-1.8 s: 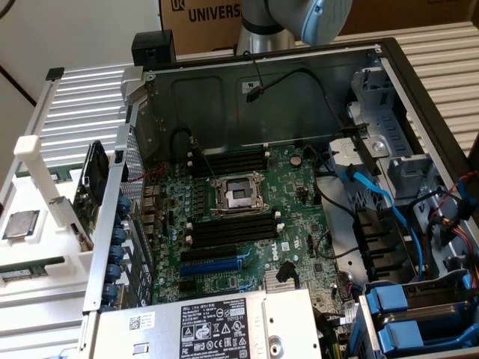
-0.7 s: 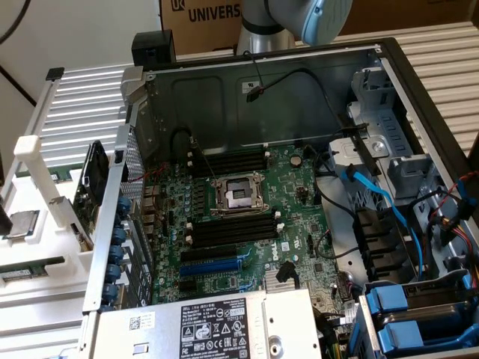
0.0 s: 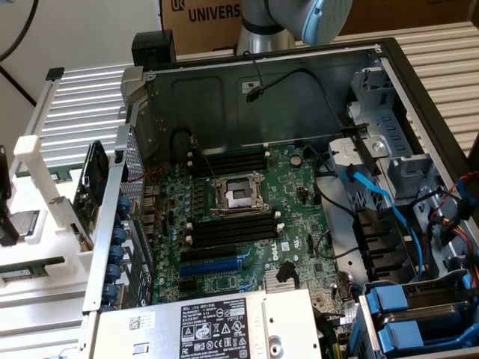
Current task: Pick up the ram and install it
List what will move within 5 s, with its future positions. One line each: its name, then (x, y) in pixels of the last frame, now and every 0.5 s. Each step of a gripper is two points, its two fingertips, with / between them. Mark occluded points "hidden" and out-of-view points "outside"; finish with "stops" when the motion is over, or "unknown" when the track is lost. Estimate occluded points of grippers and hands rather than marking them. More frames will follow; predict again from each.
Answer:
black robot gripper: (0, 274)/(10, 242) (0, 276)/(11, 244) (0, 279)/(13, 248) (1, 282)/(16, 251) (2, 285)/(17, 254) (3, 286)/(19, 257) (3, 286)/(19, 257) (10, 274)/(19, 254) (16, 264)/(20, 252) (18, 265)/(20, 255) (19, 266)/(21, 257)

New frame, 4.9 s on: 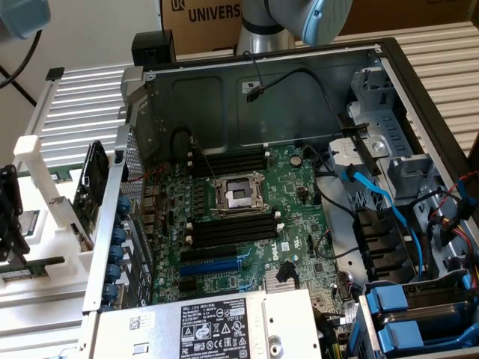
black robot gripper: (19, 266)/(21, 257) (20, 268)/(22, 259) (22, 271)/(24, 262) stops

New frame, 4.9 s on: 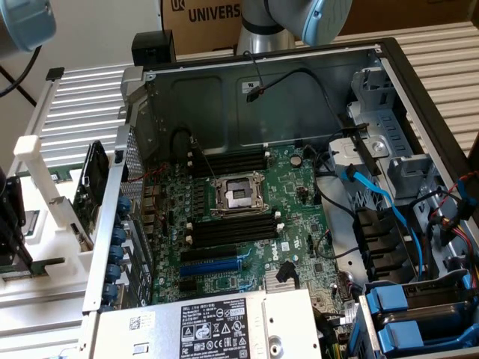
green RAM stick: (23, 270) (21, 266) (19, 262) (17, 258) (15, 254) (6, 241) (0, 230) (0, 215) (0, 200) (0, 184) (0, 168)
black robot gripper: (23, 270)/(25, 266) (20, 266)/(22, 262) (17, 261)/(19, 258) (14, 257)/(16, 253) (10, 253)/(13, 249) (4, 241)/(6, 237) (0, 229)/(0, 225) outside outside outside outside

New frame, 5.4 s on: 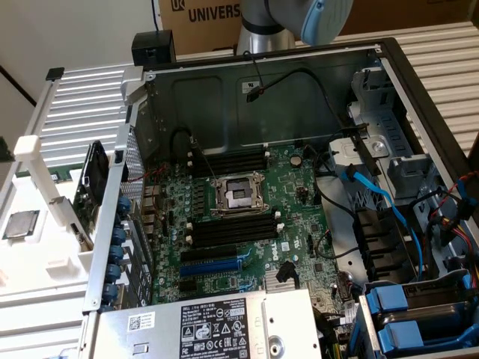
green RAM stick: (0, 156) (0, 147) (6, 139) (20, 130) (36, 126) (47, 120) (55, 107) (67, 94) (87, 88) (97, 87) (103, 86)
black robot gripper: outside outside outside (21, 126)/(24, 121) (35, 123)/(38, 118) (46, 116)/(49, 112) (54, 103)/(57, 99) (66, 90)/(69, 86) (88, 84)/(91, 80) (98, 82)/(100, 78) (103, 81)/(106, 77)

